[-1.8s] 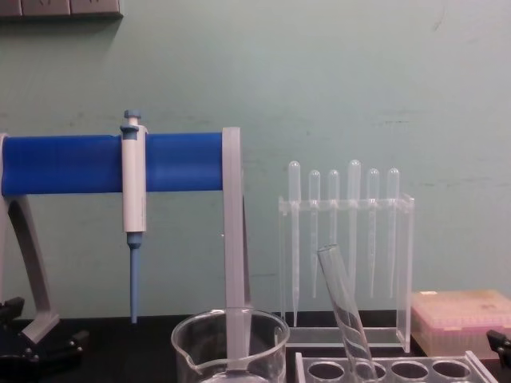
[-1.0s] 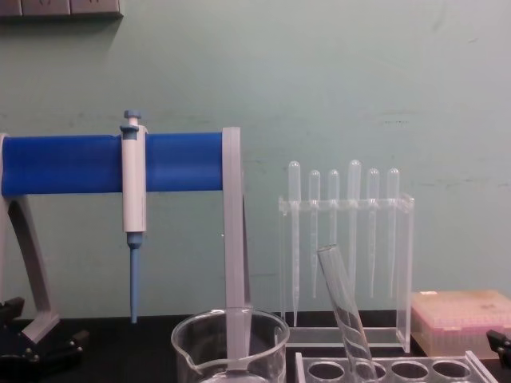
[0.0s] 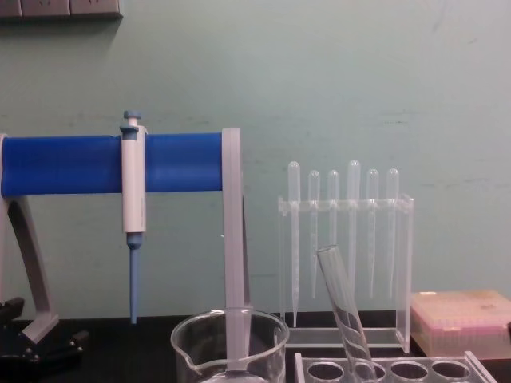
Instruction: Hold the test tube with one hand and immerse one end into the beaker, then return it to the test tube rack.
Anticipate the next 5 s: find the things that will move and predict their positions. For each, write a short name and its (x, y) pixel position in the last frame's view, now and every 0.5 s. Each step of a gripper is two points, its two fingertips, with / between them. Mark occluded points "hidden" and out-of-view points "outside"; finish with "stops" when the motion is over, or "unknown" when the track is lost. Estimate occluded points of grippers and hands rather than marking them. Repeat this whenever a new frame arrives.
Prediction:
glass test tube: (357, 347) (357, 347) (358, 347) (360, 346) (361, 346) (370, 286) (377, 240) stops
right black gripper: (509, 330)/(509, 295) (394, 364)/(442, 311) (370, 349)/(408, 309) (346, 335)/(374, 306) (322, 321)/(340, 304) (336, 255)/(353, 244) (344, 202)/(362, 194) stops

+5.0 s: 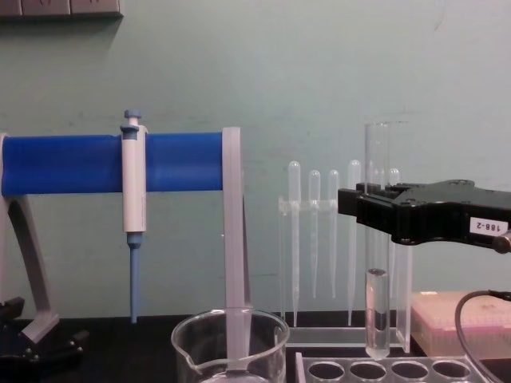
glass test tube: (377, 241) (377, 241) (377, 241) (377, 241) (377, 241) (346, 212) (283, 222) (239, 278) (237, 319) (235, 323) (234, 326)
right black gripper: (344, 202)/(362, 194) (344, 202)/(362, 194) (344, 202)/(362, 194) (344, 202)/(362, 194) (344, 202)/(362, 194) (315, 173)/(333, 167) (252, 182)/(271, 177) (207, 240)/(227, 232) (205, 284)/(224, 274) (202, 289)/(221, 279) (201, 293)/(220, 282)

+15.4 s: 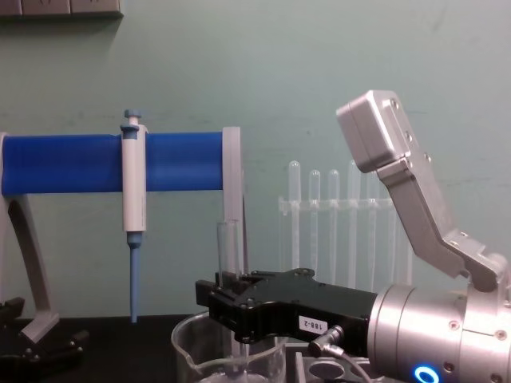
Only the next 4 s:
glass test tube: (235, 326) (235, 304) (259, 215) (365, 195) (381, 260) (363, 299) (358, 329) (358, 346) (357, 347)
right black gripper: (202, 293)/(221, 282) (202, 269)/(222, 260) (226, 174)/(247, 169) (330, 155)/(348, 149) (346, 221)/(364, 213) (327, 263)/(345, 253) (315, 299)/(341, 283) (337, 325)/(377, 300) (447, 334)/(507, 302)

